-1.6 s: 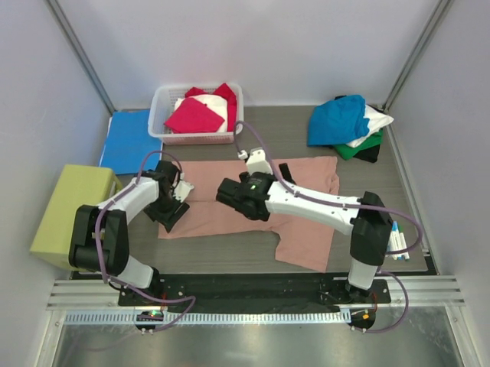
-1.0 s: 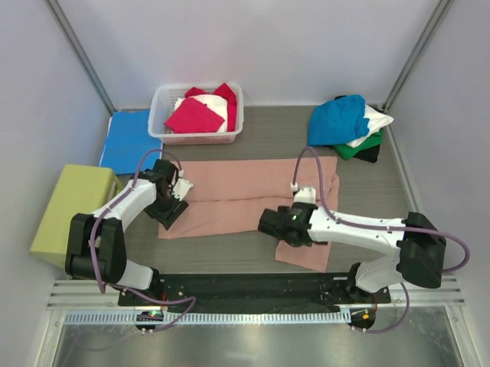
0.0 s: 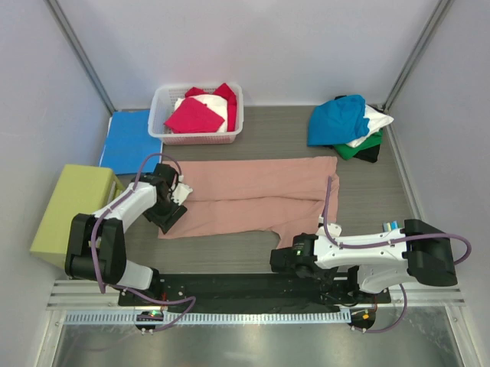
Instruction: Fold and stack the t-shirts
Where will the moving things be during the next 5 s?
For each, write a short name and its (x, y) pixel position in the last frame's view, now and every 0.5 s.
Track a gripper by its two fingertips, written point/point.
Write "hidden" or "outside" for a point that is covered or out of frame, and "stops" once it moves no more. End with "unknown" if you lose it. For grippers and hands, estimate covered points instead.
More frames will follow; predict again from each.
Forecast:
pink t-shirt: (259, 203) (259, 203) (259, 203) (259, 203) (259, 203) (259, 203) (259, 203) (258, 202) (256, 206) (253, 208) (248, 194)
robot's left gripper: (152, 221)/(165, 232) (151, 220)/(164, 231) (149, 220)/(162, 231) (147, 219)/(160, 231) (148, 227)/(162, 240) (154, 232)/(168, 243) (160, 234)/(166, 239) (161, 233)/(161, 233) (152, 226)/(154, 228) (150, 229)/(151, 230) (151, 194)/(152, 195)
robot's right gripper: (305, 262)/(327, 273) (312, 248)/(334, 262) (310, 253)/(327, 265) (316, 258)/(321, 262) (316, 258)/(319, 260) (316, 257)/(318, 259) (316, 257)/(317, 258) (310, 248)/(310, 248) (310, 261)/(311, 261) (306, 249)/(306, 250) (324, 210)/(325, 210)

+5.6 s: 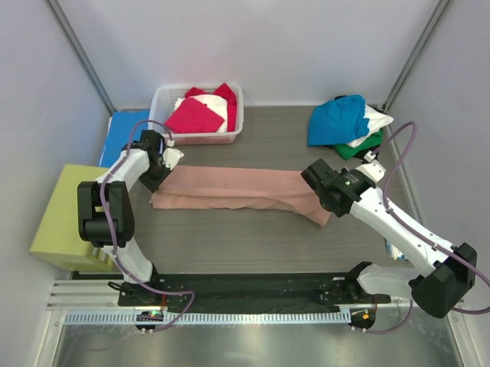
robot's left gripper: (153, 190)/(154, 191) (155, 178)/(159, 180) (153, 181)/(161, 186) (157, 183)/(166, 190) (163, 185)/(176, 196) (165, 182)/(176, 192) (162, 187)/(173, 196) (157, 190)/(168, 198) (155, 190)/(166, 199) (168, 184)/(179, 190) (171, 178)/(181, 184)
robot's right gripper: (340, 192)/(341, 193) (335, 187)/(336, 187) (326, 182)/(327, 182) (318, 160)/(334, 170) (311, 161)/(330, 173) (295, 192)/(313, 203) (301, 199)/(317, 209) (315, 204)/(333, 215) (311, 190)/(330, 201) (308, 188)/(327, 199) (307, 194)/(327, 204)

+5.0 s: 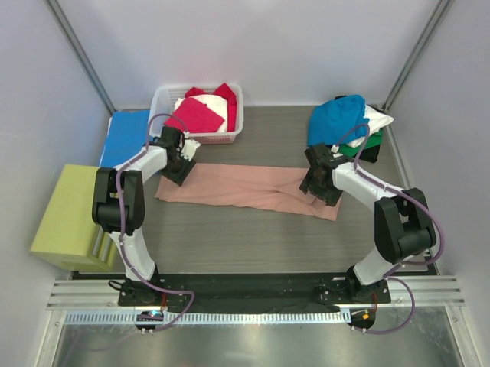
pink t-shirt: (248, 188) (248, 189) (247, 190) (243, 190) (237, 191) (234, 190) (233, 189) stops
robot's left gripper: (171, 178)/(181, 184) (170, 180)/(180, 186) (169, 188)/(177, 196) (177, 204)/(182, 214) (183, 215)/(187, 225) (192, 225)/(197, 234) (204, 224)/(208, 233) (196, 220)/(200, 229) (185, 213)/(190, 222) (176, 204)/(181, 210) (178, 208)/(182, 214)
robot's right gripper: (307, 193)/(326, 204) (310, 201)/(329, 210) (312, 194)/(331, 204) (305, 178)/(324, 186) (296, 165)/(315, 171) (282, 155)/(303, 161) (264, 150)/(285, 154) (283, 136)/(304, 142) (260, 130)/(282, 136) (250, 168)/(272, 173) (251, 165)/(272, 172)

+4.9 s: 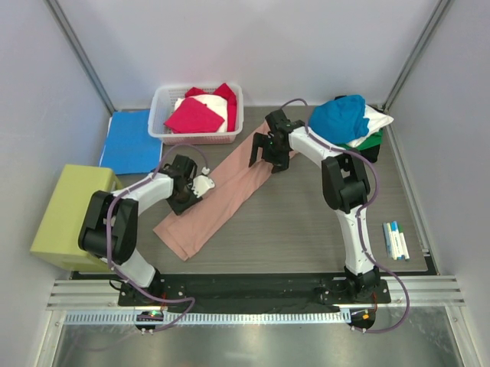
pink t-shirt: (231, 187) (232, 187) (232, 187) (232, 187) (236, 187) (238, 187) (240, 185) (244, 182) (248, 178) stops
robot's left gripper: (177, 207)/(181, 213) (180, 212)/(185, 219) (180, 212)/(185, 218) (178, 210)/(182, 217) (189, 214)/(192, 221) (196, 218)/(200, 225) (214, 219)/(218, 226) (203, 206)/(207, 212) (174, 192)/(181, 197) (164, 185)/(172, 189) (163, 189)/(171, 192)
robot's right gripper: (251, 166)/(272, 172) (253, 165)/(274, 172) (252, 140)/(270, 150) (257, 145)/(274, 156) (265, 137)/(281, 150) (262, 132)/(272, 147) (263, 128)/(273, 144) (274, 120)/(285, 135) (211, 156)/(230, 161) (211, 221)/(233, 223) (199, 232)/(220, 234)

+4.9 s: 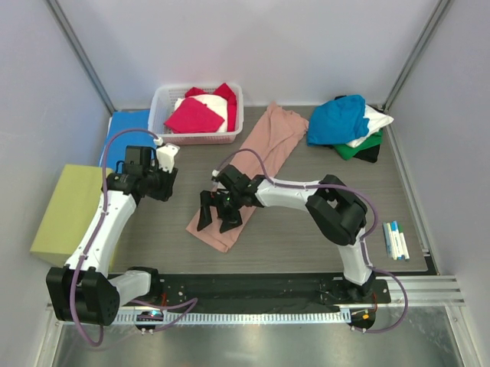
pink t-shirt: (248, 178) (252, 185) (255, 189) stops
robot's left gripper: (163, 189)/(171, 193) (162, 188)/(170, 192) (163, 190)/(171, 193) (191, 222)/(197, 229) (202, 231)/(207, 238) (213, 234)/(218, 240) (211, 238)/(222, 246) (216, 231)/(229, 243) (203, 211)/(221, 224) (218, 225)/(233, 237) (196, 204)/(213, 220)
robot's right gripper: (199, 229)/(220, 231) (212, 244)/(231, 247) (226, 254)/(249, 254) (246, 255)/(270, 254) (254, 266)/(277, 269) (248, 261)/(265, 265) (250, 262)/(264, 266) (246, 261)/(264, 266) (245, 259)/(265, 264) (249, 257)/(270, 262) (248, 257)/(270, 262)

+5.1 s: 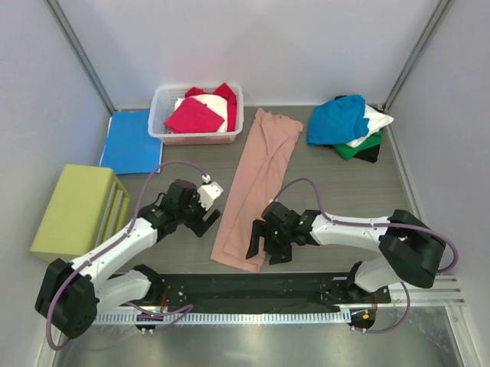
robot's left gripper: (193, 207)/(209, 225) (202, 240)/(204, 264) (215, 248)/(216, 261) (227, 236)/(229, 244) (208, 215)/(231, 228) (200, 220)/(218, 224) (206, 237)/(226, 240) (219, 250)/(221, 250) (207, 247)/(230, 248) (211, 252)/(227, 253) (216, 253)/(223, 253)

